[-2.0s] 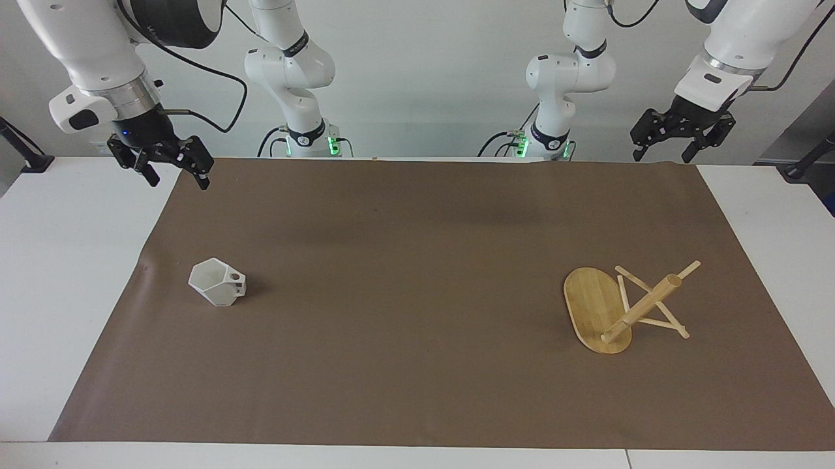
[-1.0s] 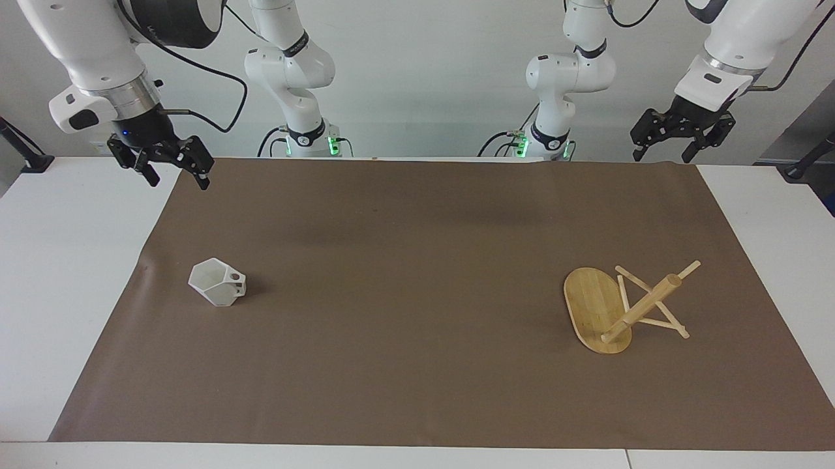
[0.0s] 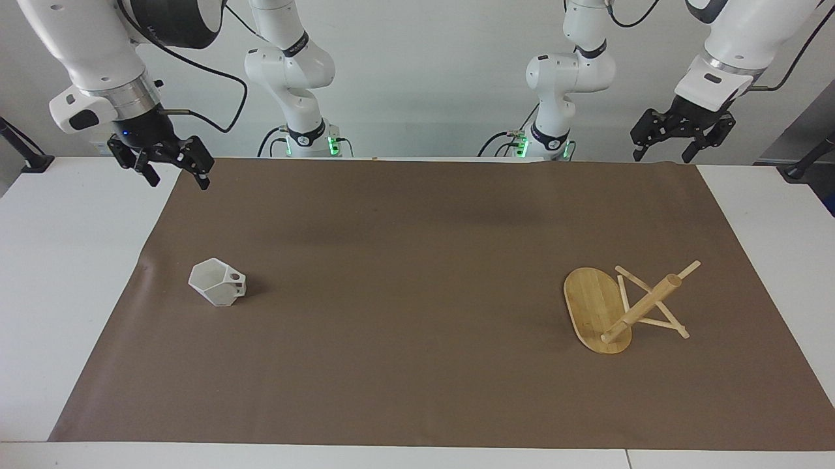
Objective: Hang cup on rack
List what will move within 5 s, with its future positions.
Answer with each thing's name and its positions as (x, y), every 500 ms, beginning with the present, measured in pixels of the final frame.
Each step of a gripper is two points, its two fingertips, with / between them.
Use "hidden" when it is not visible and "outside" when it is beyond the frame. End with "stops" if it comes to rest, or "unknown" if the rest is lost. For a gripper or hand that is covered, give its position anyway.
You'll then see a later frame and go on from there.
robot's right gripper: (158, 184)/(204, 186) (158, 184)/(204, 187) (160, 190)/(206, 192) (160, 211)/(203, 215) (171, 234)/(210, 239) (163, 263)/(203, 267) (167, 271)/(207, 273) (170, 274)/(211, 273) (173, 274)/(213, 273) (173, 274)/(213, 273) (180, 276)/(209, 275)

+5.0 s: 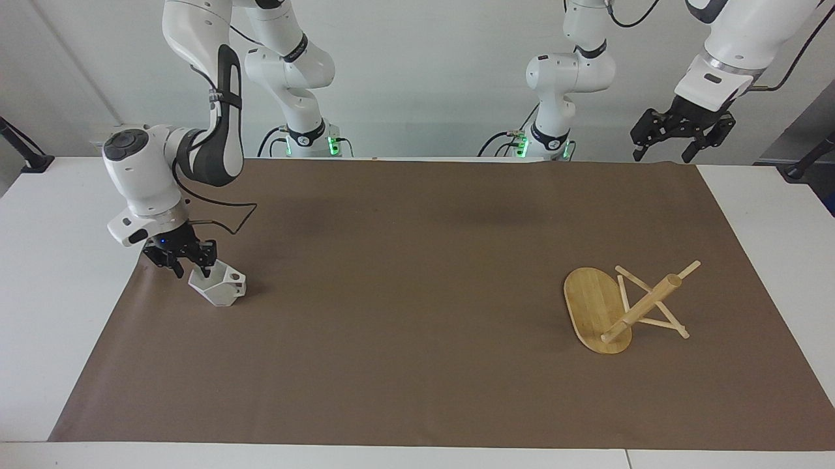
white faceted cup: (217, 283) (215, 281) (215, 281) (208, 278) (205, 256) (211, 236) (215, 229) (224, 210) (237, 198) (277, 183) (350, 159)
robot's left gripper: (640, 157)/(686, 158) (640, 157)/(686, 158) (640, 157)/(686, 158) (640, 157)/(686, 158) (640, 157)/(686, 158) (639, 157)/(685, 157) (624, 154)/(667, 154) (602, 149)/(634, 139) (591, 148)/(607, 129) (583, 146)/(590, 123) (582, 144)/(583, 119)
robot's right gripper: (180, 276)/(209, 275) (189, 277)/(199, 277) (191, 277)/(193, 277) (187, 275)/(189, 275) (180, 251)/(182, 251) (186, 228)/(188, 227) (189, 211)/(191, 211) (206, 195)/(208, 195) (224, 187)/(226, 187) (269, 174)/(271, 174) (345, 153)/(347, 152)

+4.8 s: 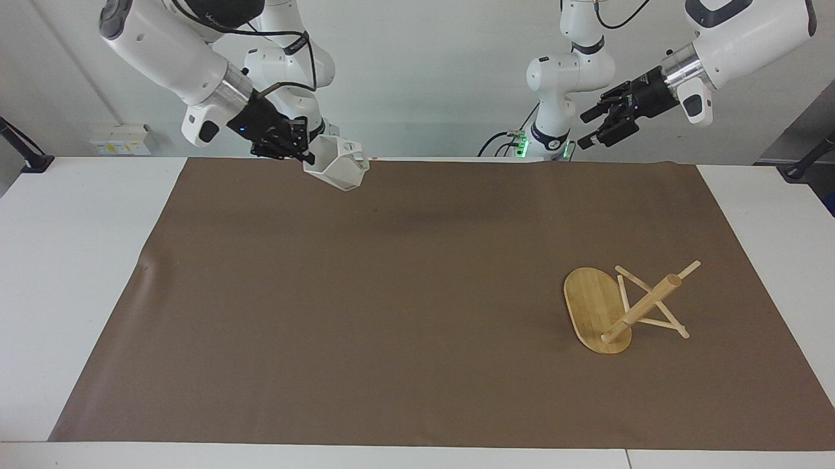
white faceted cup: (335, 163) (371, 154) (446, 137) (468, 132) (491, 124) (496, 122) (495, 122) (494, 122) (499, 128) (510, 138) (544, 179)
robot's left gripper: (582, 146)/(585, 121) (580, 148)/(576, 121) (562, 158)/(552, 126) (532, 159)/(522, 125) (528, 160)/(517, 125) (518, 158)/(510, 123) (506, 155)/(499, 120) (503, 153)/(498, 126) (504, 153)/(498, 126) (524, 166)/(515, 139) (565, 193)/(548, 168)
robot's right gripper: (309, 163)/(311, 162) (384, 145)/(386, 145) (429, 132)/(431, 132) (471, 120)/(473, 120) (473, 119)/(475, 118) (472, 120)/(474, 119) (471, 121)/(473, 120) (471, 121)/(472, 120) (465, 122)/(477, 119) (452, 123)/(485, 113) (449, 123)/(485, 111)

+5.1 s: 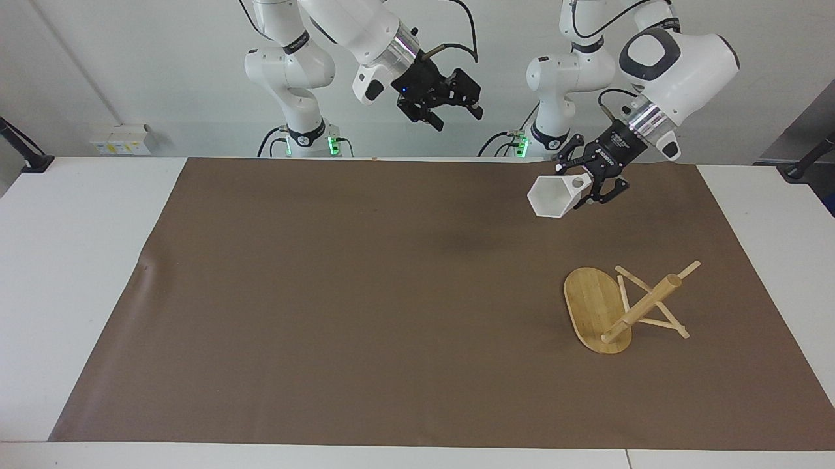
white faceted cup: (557, 194) (564, 216) (561, 225) (569, 243) (580, 271) (588, 277) (593, 281) (601, 285) (610, 288) (615, 291) (617, 294)
robot's left gripper: (573, 202)/(552, 177) (581, 223)/(554, 203) (578, 238)/(550, 219) (585, 246)/(555, 229) (591, 271)/(560, 256) (599, 280)/(566, 265) (604, 283)/(572, 270) (614, 286)/(581, 274) (615, 287)/(583, 276) (621, 289)/(589, 279) (630, 289)/(589, 276)
robot's right gripper: (444, 127)/(481, 115) (409, 150)/(448, 141) (346, 181)/(387, 171) (266, 203)/(309, 195) (205, 210)/(251, 202) (172, 208)/(218, 200) (147, 201)/(197, 197) (153, 188)/(200, 187) (158, 180)/(203, 180) (161, 173)/(206, 174) (177, 168)/(225, 167)

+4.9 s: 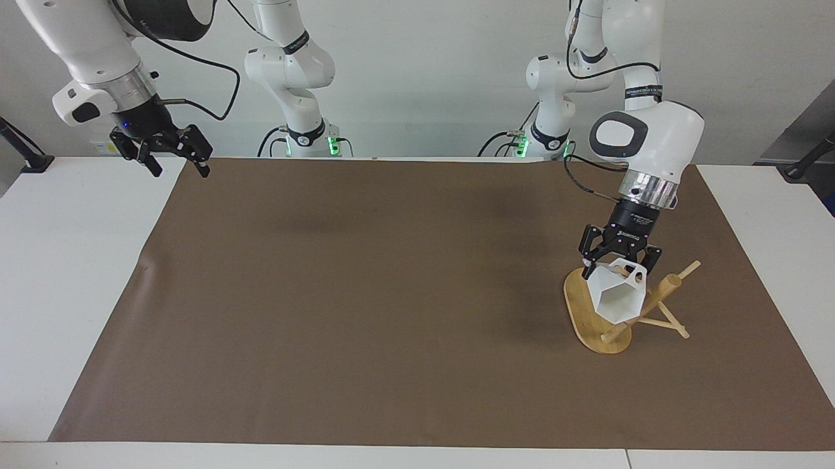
robot's left gripper: (625, 290)/(590, 279) (648, 289)/(605, 277) (675, 262)/(628, 246) (699, 235)/(648, 215) (699, 229)/(661, 202) (692, 223)/(677, 196) (683, 210)/(689, 187) (649, 200)/(685, 190) (644, 165)/(690, 164) (631, 163)/(678, 164) (635, 160)/(682, 163)

